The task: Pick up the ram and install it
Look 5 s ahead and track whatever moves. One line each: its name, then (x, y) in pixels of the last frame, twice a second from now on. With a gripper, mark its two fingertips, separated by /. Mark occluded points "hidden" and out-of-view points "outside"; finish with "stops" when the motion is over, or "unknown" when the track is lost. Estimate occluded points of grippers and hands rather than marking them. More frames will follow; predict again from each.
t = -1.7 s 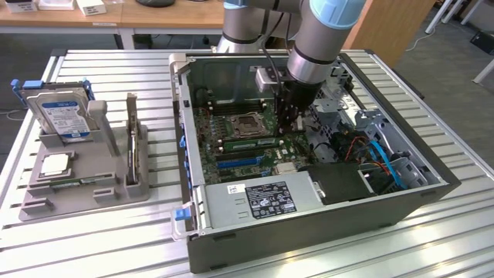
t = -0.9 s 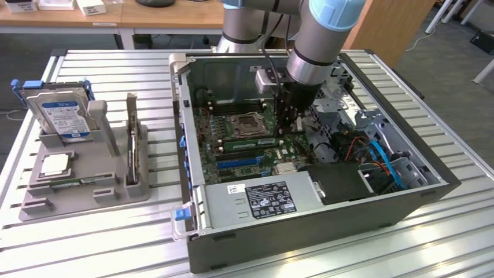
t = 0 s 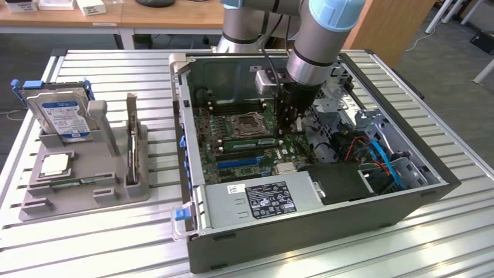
black robot gripper: (279, 137)/(279, 134) (279, 138)/(279, 135) (279, 138)/(279, 135) (279, 138)/(279, 135) (281, 134)/(280, 131) (281, 132)/(280, 129) (278, 132)/(278, 128) (276, 131)/(275, 128) (274, 131)/(273, 128) (270, 131)/(269, 128) (262, 132)/(262, 129)

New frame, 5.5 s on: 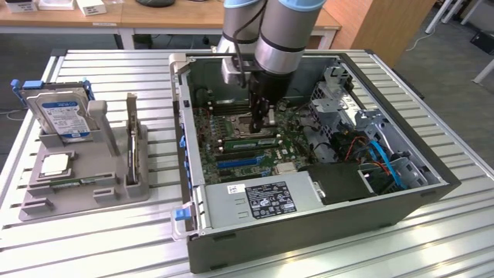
black robot gripper: (255, 133)/(255, 130) (248, 134)/(248, 130) (245, 134)/(245, 130) (243, 134)/(243, 130) (242, 134)/(242, 131) (242, 135)/(242, 132) stops

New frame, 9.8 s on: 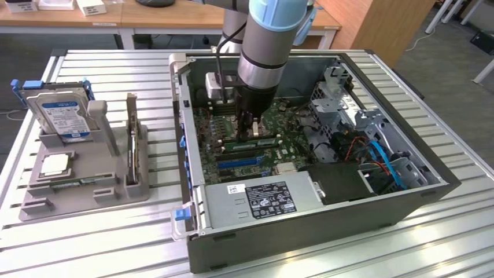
black robot gripper: (242, 141)/(242, 138) (242, 139)/(242, 136) (242, 138)/(242, 135) (242, 136)/(242, 133) (242, 134)/(242, 131) (246, 133)/(246, 130) (250, 133)/(250, 130) (254, 132)/(254, 129) stops

